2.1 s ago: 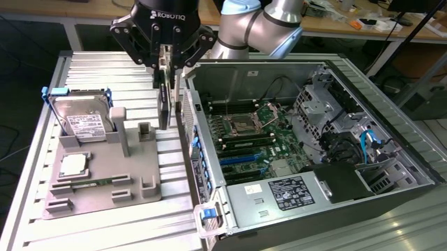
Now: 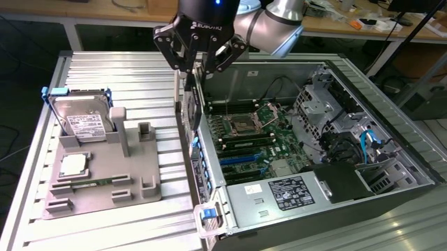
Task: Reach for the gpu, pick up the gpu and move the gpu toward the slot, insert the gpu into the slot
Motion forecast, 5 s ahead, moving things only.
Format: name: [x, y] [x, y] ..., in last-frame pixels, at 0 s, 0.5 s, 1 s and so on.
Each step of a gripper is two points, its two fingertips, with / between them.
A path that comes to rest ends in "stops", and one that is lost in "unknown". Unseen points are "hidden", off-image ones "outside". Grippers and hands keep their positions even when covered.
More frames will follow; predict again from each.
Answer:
graphics card: [190, 93] [197, 93] [204, 93] [213, 92] [222, 92] [229, 92] [236, 91] [244, 91] [248, 91] [250, 91] [258, 91]
gripper: [200, 87]/[190, 87] [204, 87]/[194, 86] [209, 86]/[199, 86] [217, 86]/[208, 86] [226, 86]/[217, 86] [234, 86]/[225, 86] [239, 86]/[231, 86] [247, 85]/[238, 85] [253, 85]/[244, 85] [254, 85]/[246, 86] [263, 86]/[255, 86]

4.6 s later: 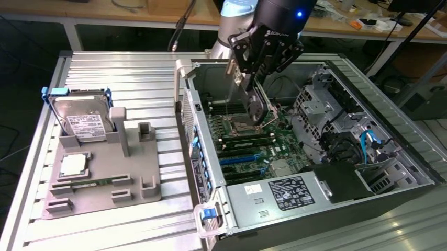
graphics card: [250, 91] [260, 91] [267, 91] [276, 91] [281, 92] [287, 91] stops
gripper: [256, 85]/[248, 86] [265, 86]/[257, 86] [274, 87]/[267, 87] [282, 88]/[275, 88] [288, 88]/[281, 89] [294, 88]/[287, 89] stops

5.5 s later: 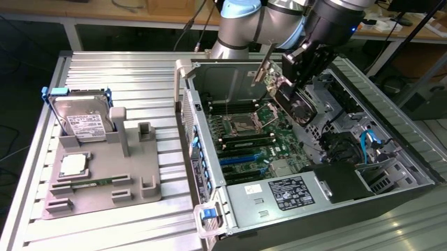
graphics card: [287, 91] [286, 92] [286, 92] [285, 93] [284, 94] [283, 96] [282, 98] [281, 100] [280, 102] [278, 104] [277, 105]
gripper: [295, 89]/[289, 91] [295, 89]/[290, 92] [295, 89]/[290, 92] [295, 89]/[291, 93] [294, 90]/[291, 94] [294, 91]/[291, 96] [293, 93]/[291, 98] [292, 94]/[292, 99] [290, 98]/[291, 103] stops

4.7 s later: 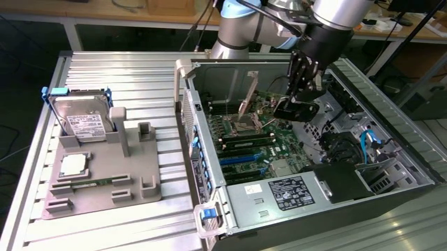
graphics card: [278, 105] [277, 105] [275, 107] [273, 110] [271, 113] [270, 117] [268, 118] [266, 120] [264, 121] [262, 122] [261, 124]
gripper: [289, 100]/[290, 105] [287, 98]/[289, 104] [284, 100]/[286, 106] [280, 104]/[283, 110] [278, 108]/[282, 113] [278, 109]/[282, 115] [277, 110]/[281, 116] [277, 111]/[281, 117] [273, 113]/[277, 118] [272, 114]/[275, 120] [269, 117]/[272, 122]

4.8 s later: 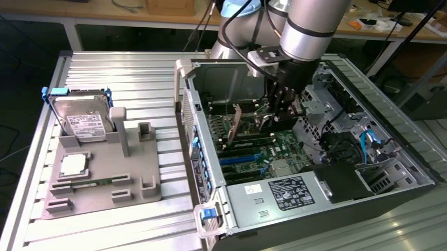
graphics card: [261, 123] [260, 125] [260, 126] [261, 128] [260, 128] [257, 130] [254, 132] [251, 135] [248, 138] [246, 140] [244, 142]
gripper: [271, 116]/[274, 121] [268, 118]/[271, 124] [269, 121]/[272, 127] [269, 122]/[272, 128] [269, 123]/[272, 129] [264, 123]/[267, 129] [263, 127]/[266, 133] [259, 130]/[261, 136] [256, 133]/[259, 140] [255, 136]/[257, 142] [251, 137]/[254, 143]

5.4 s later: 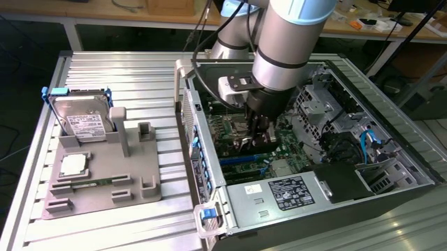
gripper: [251, 138]/[253, 145] [249, 139]/[251, 145] [248, 139]/[251, 145] [247, 139]/[250, 145] [247, 139]/[249, 146] [247, 140]/[249, 147] [246, 141]/[248, 147] [245, 142]/[247, 148] stops

